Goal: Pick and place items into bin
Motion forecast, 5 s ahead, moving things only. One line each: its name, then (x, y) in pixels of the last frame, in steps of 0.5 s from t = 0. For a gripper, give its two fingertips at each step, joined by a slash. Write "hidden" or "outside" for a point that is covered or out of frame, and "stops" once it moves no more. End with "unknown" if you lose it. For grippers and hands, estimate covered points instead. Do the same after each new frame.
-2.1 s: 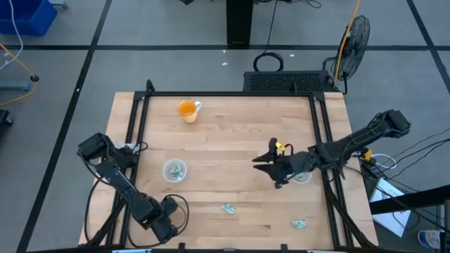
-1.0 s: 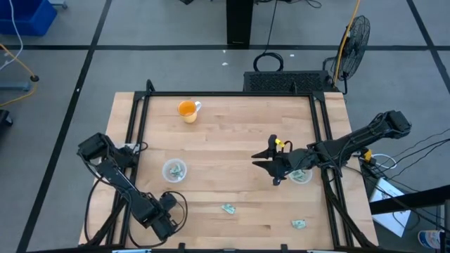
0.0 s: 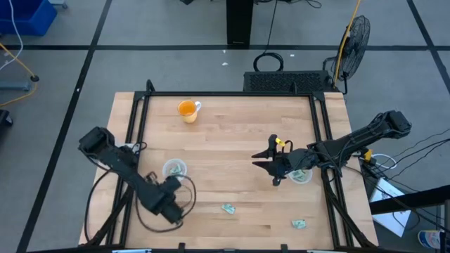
mint green wrapped candy: (229, 209) (229, 209) (229, 209) (229, 209) (229, 209) (229, 209) (229, 208) (228, 205) (225, 192) (223, 180) (223, 171)
robot's left gripper: (162, 192)/(163, 192) (177, 171)/(177, 171) (177, 170)/(178, 171) (176, 171)/(176, 172) (176, 169)/(178, 172) (191, 153)/(193, 157) (196, 153)/(199, 157) (196, 153)/(199, 156) (196, 153)/(198, 157) (203, 162)/(205, 166) (215, 168)/(217, 172)
robot's right gripper: (252, 161)/(252, 156) (252, 161)/(252, 156) (252, 162)/(252, 156) (253, 163)/(253, 158) (253, 178)/(251, 172) (240, 209)/(235, 200) (230, 208)/(227, 200) (233, 206)/(230, 199) (233, 203)/(233, 202) (227, 184)/(227, 184) (226, 168)/(226, 168)

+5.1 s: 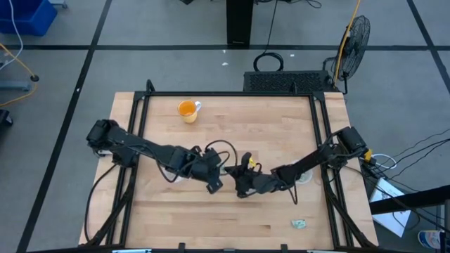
mint green wrapped candy: (223, 170) (223, 169) (223, 168) (227, 164) (231, 161) (230, 162) (228, 164) (226, 166) (226, 164) (227, 170) (229, 175)
robot's left gripper: (215, 167)/(217, 170) (215, 166)/(218, 169) (216, 162)/(218, 166) (217, 157)/(218, 161) (211, 155)/(212, 159) (208, 149)/(208, 158) (231, 160)/(231, 172) (226, 157)/(227, 168) (227, 155)/(228, 167) (226, 160)/(227, 167) (223, 165)/(223, 175)
robot's right gripper: (225, 167)/(225, 167) (225, 169)/(225, 169) (226, 167)/(226, 167) (233, 162)/(233, 162) (235, 162)/(235, 162) (234, 163)/(234, 163) (233, 163)/(233, 163) (232, 167)/(232, 167) (230, 168)/(230, 168) (232, 166)/(232, 166) (237, 173)/(238, 168)

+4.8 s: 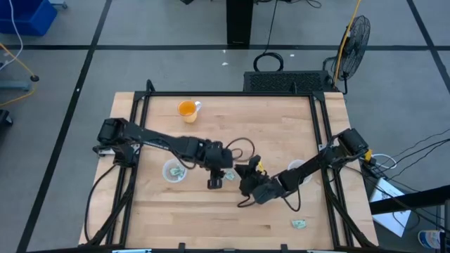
robot's left gripper: (225, 167)/(225, 173) (229, 170)/(228, 181) (227, 171)/(227, 179) (225, 170)/(225, 177) (224, 170)/(224, 171) (193, 170)/(193, 170) (171, 175)/(172, 175) (172, 172)/(174, 175) (192, 160)/(194, 164) (208, 160)/(211, 165) (218, 155)/(220, 160)
robot's right gripper: (235, 167)/(235, 165) (247, 171)/(248, 166) (264, 165)/(265, 159) (267, 163)/(267, 158) (270, 162)/(270, 157) (270, 162)/(271, 157) (270, 162)/(271, 157) (269, 163)/(269, 159) (279, 200)/(277, 193) (294, 223)/(291, 217) (296, 221)/(293, 215)

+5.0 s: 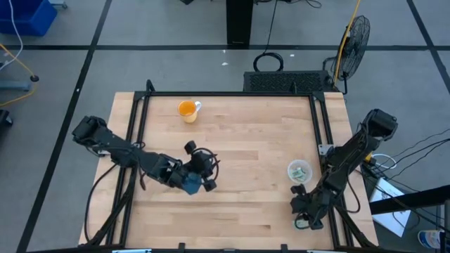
mint green wrapped candy: (299, 224) (299, 224) (297, 223) (293, 214) (291, 185) (297, 171) stops
robot's left gripper: (218, 155)/(220, 160) (218, 151)/(221, 156) (218, 151)/(221, 156) (218, 151)/(221, 156) (218, 151)/(221, 156) (218, 151)/(221, 156) (219, 152)/(222, 157) (191, 137)/(194, 142) (170, 128)/(173, 132) (177, 131)/(178, 135) (177, 132)/(178, 135)
robot's right gripper: (296, 221)/(293, 215) (297, 227)/(294, 221) (294, 223)/(294, 223) (291, 222)/(291, 222) (286, 180)/(286, 180) (296, 170)/(296, 170) (294, 174)/(294, 169) (296, 174)/(295, 169) (307, 158)/(305, 154) (313, 159)/(311, 155) (306, 169)/(304, 165)

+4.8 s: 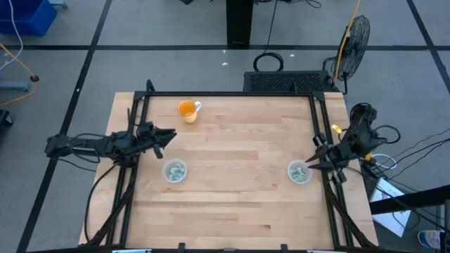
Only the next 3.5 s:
robot's right gripper: (309, 165)/(307, 160) (306, 183)/(304, 179) (309, 196)/(305, 193) stops

